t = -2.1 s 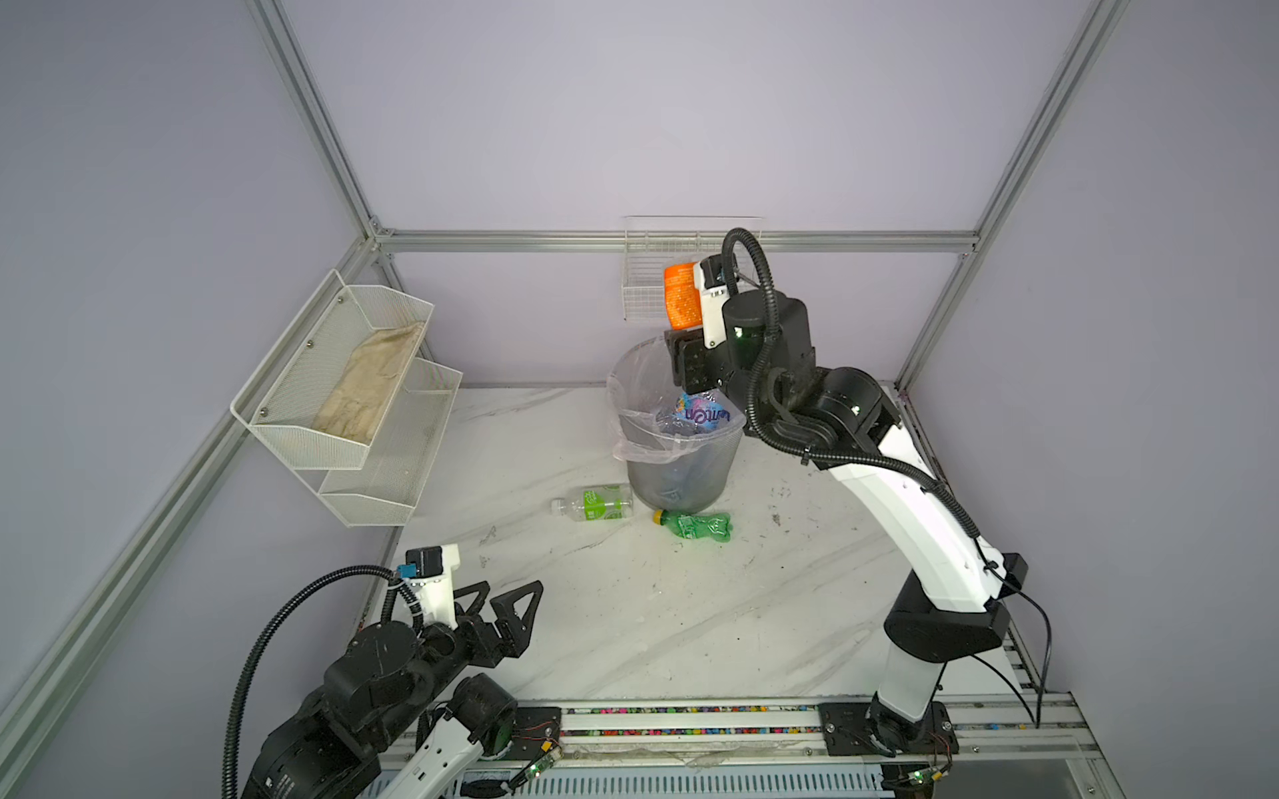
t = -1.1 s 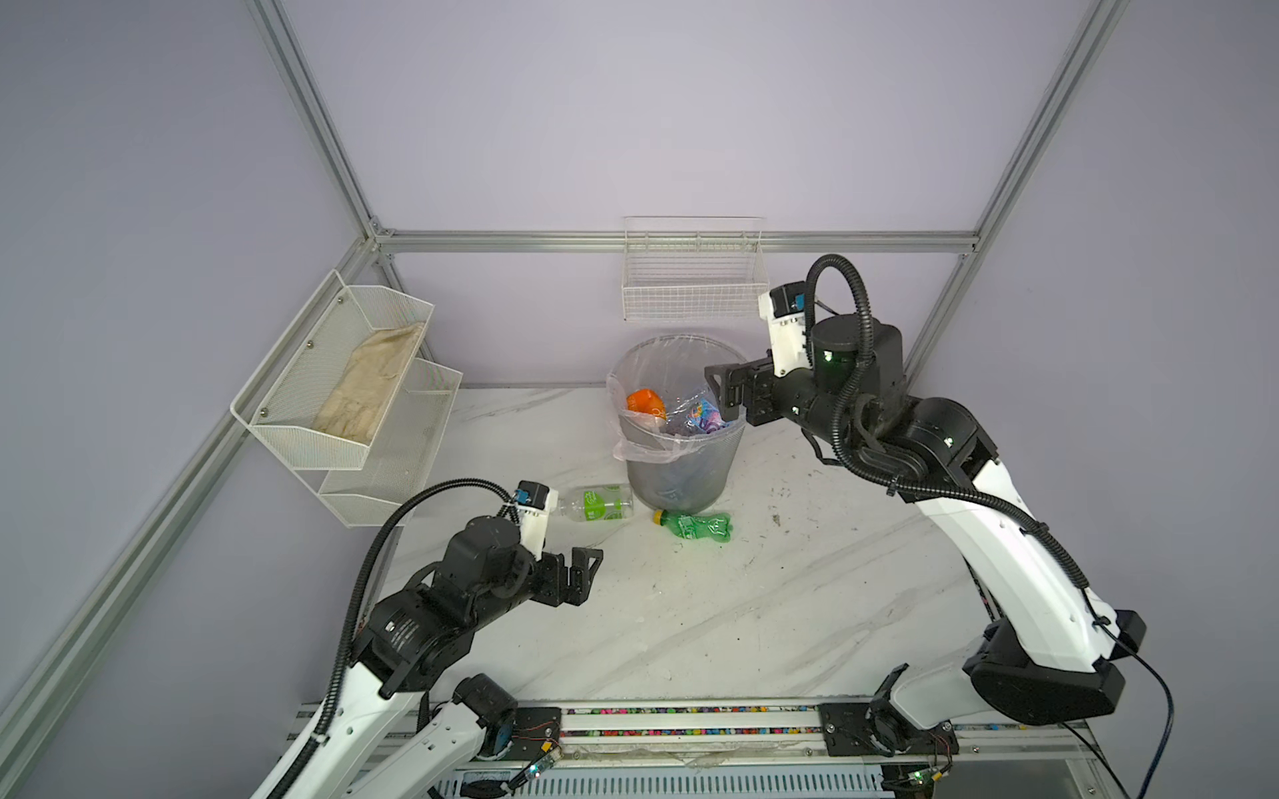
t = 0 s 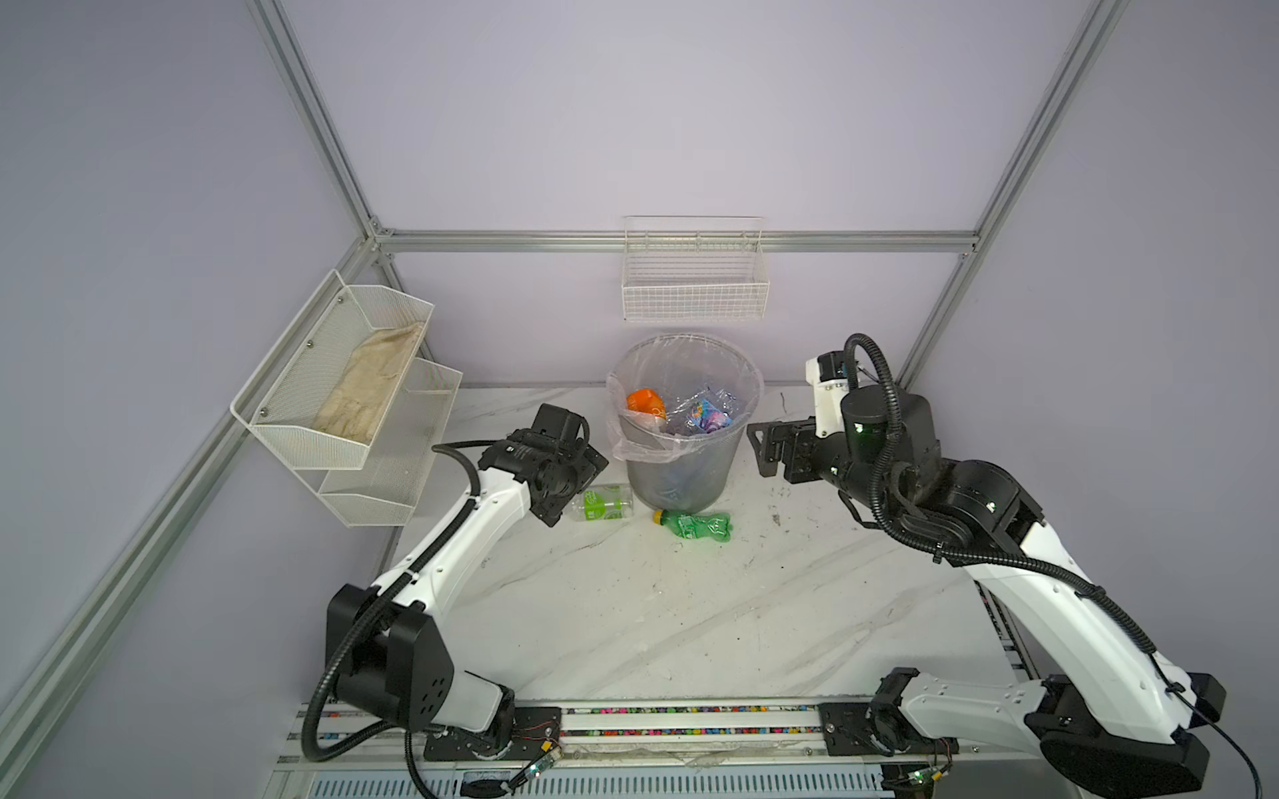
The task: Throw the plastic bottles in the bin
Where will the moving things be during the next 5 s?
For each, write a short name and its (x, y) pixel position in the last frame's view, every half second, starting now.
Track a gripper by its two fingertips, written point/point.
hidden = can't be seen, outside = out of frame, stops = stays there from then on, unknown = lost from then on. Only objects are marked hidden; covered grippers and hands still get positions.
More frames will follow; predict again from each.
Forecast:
clear bottle with green label: (594, 503) (594, 503) (593, 508) (590, 522) (576, 499) (570, 449) hidden (681, 415) (703, 380) stops
robot's left gripper: (560, 506)/(595, 465) (571, 517)/(594, 475) (580, 527)/(600, 487) (583, 539)/(593, 516) (562, 523)/(572, 501) (566, 382)/(590, 366) (669, 326)/(699, 327) (660, 329)/(721, 339) (585, 338)/(659, 344) (530, 420)/(597, 426) (486, 459)/(548, 464)
robot's right gripper: (748, 429)/(807, 423) (761, 430)/(820, 428) (761, 436)/(820, 434) (763, 436)/(822, 434) (778, 441)/(837, 442) (782, 472)/(840, 474) (789, 478)/(844, 481) (787, 475)/(842, 478) (748, 508)/(801, 505) (714, 522)/(761, 504) (699, 543)/(735, 511)

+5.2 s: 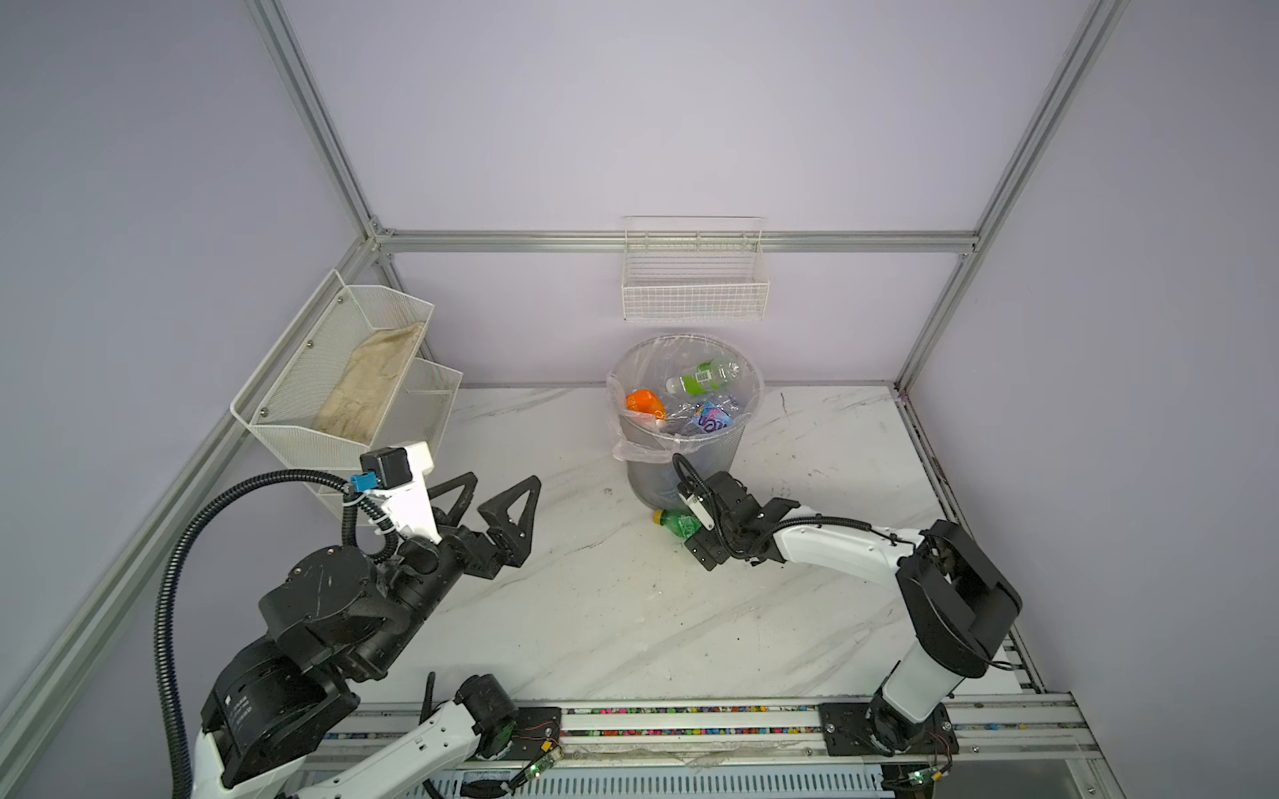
green bottle with yellow cap: (690, 529) (670, 535) (624, 533) (630, 425) (652, 344) hidden (685, 411) stops
robot's left gripper: (481, 474)/(541, 479) (476, 491)/(535, 494) (461, 504)/(520, 505) (460, 510)/(517, 510) (462, 511)/(520, 512) (468, 513)/(528, 514) (478, 503)/(542, 502) (510, 492)/(577, 500) (516, 491)/(581, 501) (504, 493)/(564, 499) (498, 510)/(555, 514)
robot's right gripper: (695, 546)/(728, 513) (689, 553)/(704, 535) (650, 572)/(665, 550) (623, 466)/(651, 448) (669, 375)/(697, 369) (661, 398)/(718, 384) (709, 407)/(768, 394) (786, 435)/(849, 428) (793, 462)/(857, 460) (803, 483)/(864, 485) (812, 484)/(868, 489)

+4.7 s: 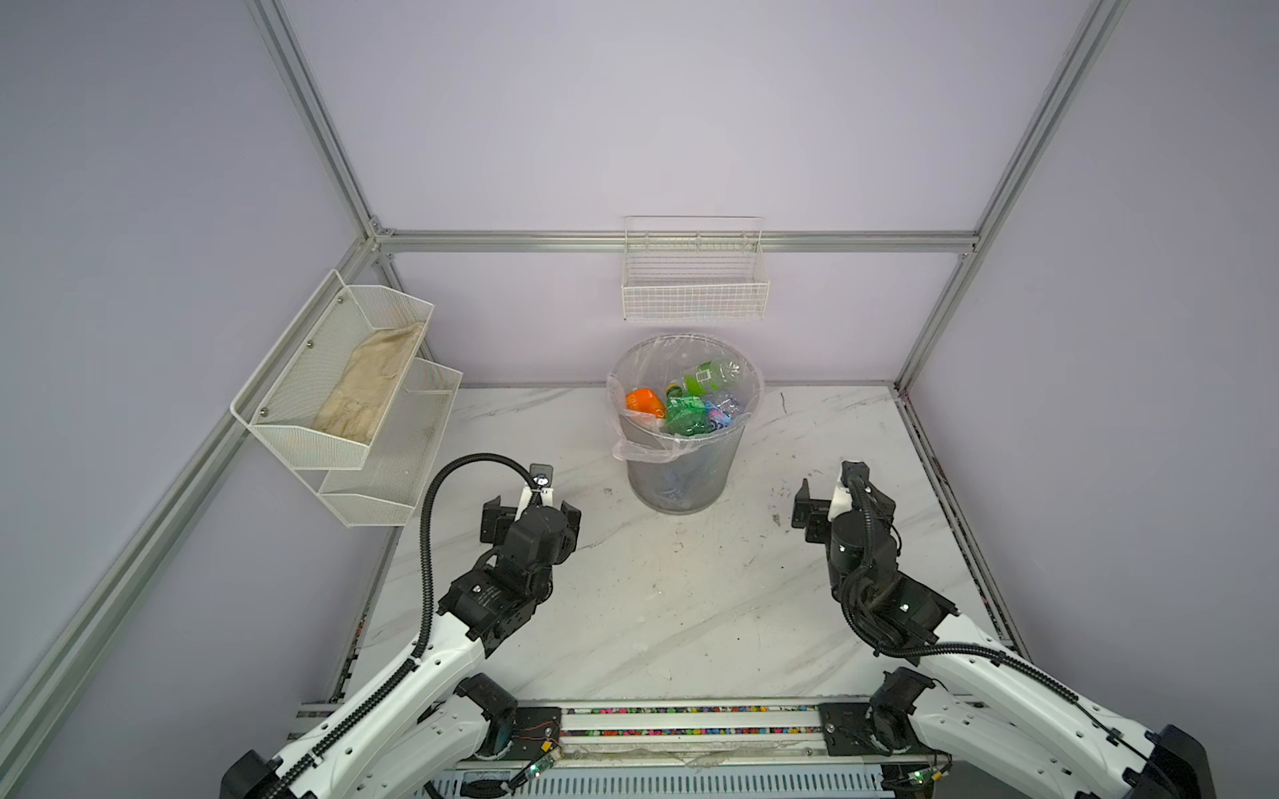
robot's left gripper: (502, 498)/(561, 504) (498, 515)/(554, 519) (494, 531)/(549, 532) (491, 547)/(544, 548) (490, 553)/(541, 555) (487, 534)/(540, 530) (481, 523)/(535, 516) (482, 516)/(536, 508) (484, 514)/(537, 507) (486, 505)/(537, 499) (483, 495)/(535, 489)
robot's right gripper: (805, 481)/(865, 484) (811, 487)/(867, 491) (813, 507)/(868, 513) (821, 503)/(875, 512) (830, 490)/(882, 503) (828, 482)/(879, 495) (827, 477)/(877, 490) (824, 470)/(873, 483) (822, 463)/(870, 476) (820, 455)/(867, 468) (822, 453)/(870, 464)

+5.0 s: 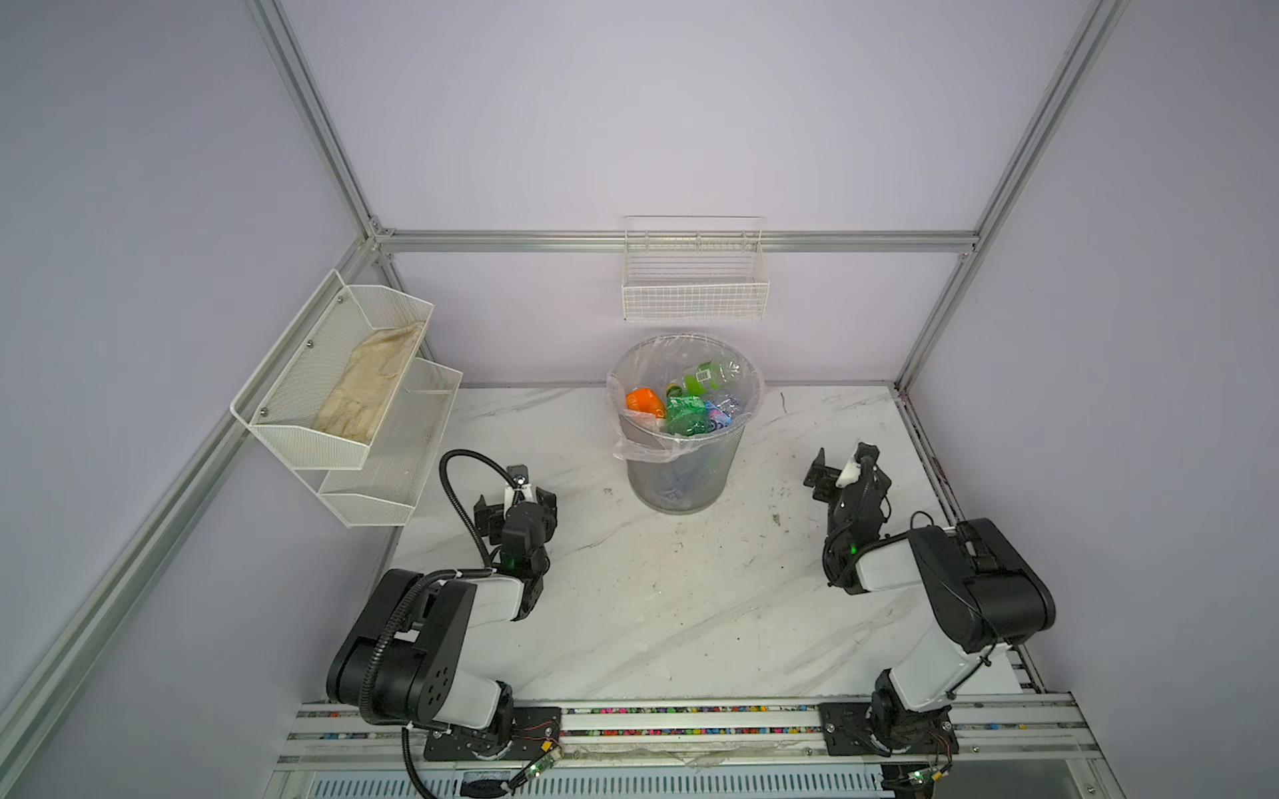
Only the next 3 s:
robot's right gripper: (822, 453)/(870, 464) (816, 480)/(865, 486) (813, 490)/(862, 495) (824, 447)/(872, 458) (814, 455)/(861, 461) stops

